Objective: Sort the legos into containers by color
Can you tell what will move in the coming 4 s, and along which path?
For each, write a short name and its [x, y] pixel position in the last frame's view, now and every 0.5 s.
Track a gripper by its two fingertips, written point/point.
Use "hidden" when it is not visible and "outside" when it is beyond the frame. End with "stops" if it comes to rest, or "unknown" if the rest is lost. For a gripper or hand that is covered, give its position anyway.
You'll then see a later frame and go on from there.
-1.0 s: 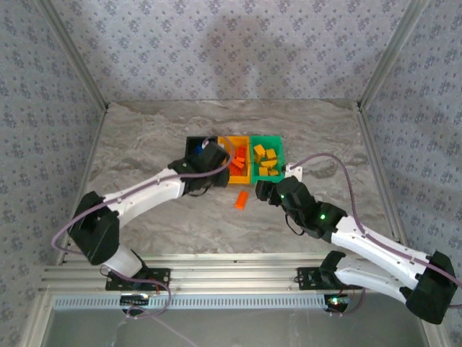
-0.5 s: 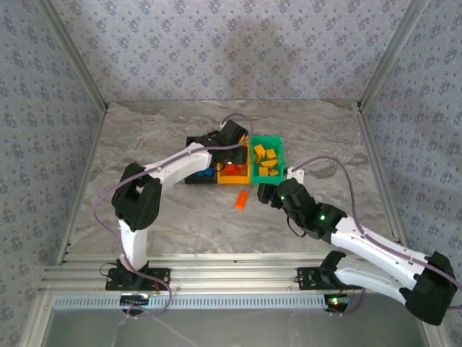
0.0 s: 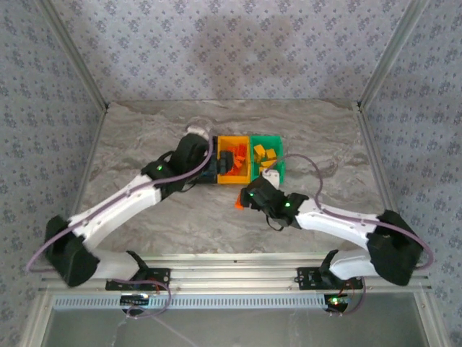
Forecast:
orange lego brick: [241, 200] hidden hidden hidden hidden hidden [224, 158] stops
robot's left gripper: [202, 156]/[228, 156] [168, 196]/[193, 193] [164, 200]/[190, 195] [160, 207]/[185, 202] [158, 210]/[183, 204] [153, 203]/[178, 196] [116, 168]/[142, 157] [122, 172]/[147, 167] [130, 171]/[155, 168]
robot's right gripper: [247, 194]/[269, 196] [232, 196]/[251, 197] [248, 203]/[255, 203] [236, 177]/[243, 177] [222, 152]/[239, 150] [235, 152]/[260, 149] [264, 166]/[290, 167] [283, 166]/[310, 168] [318, 160]/[346, 165]

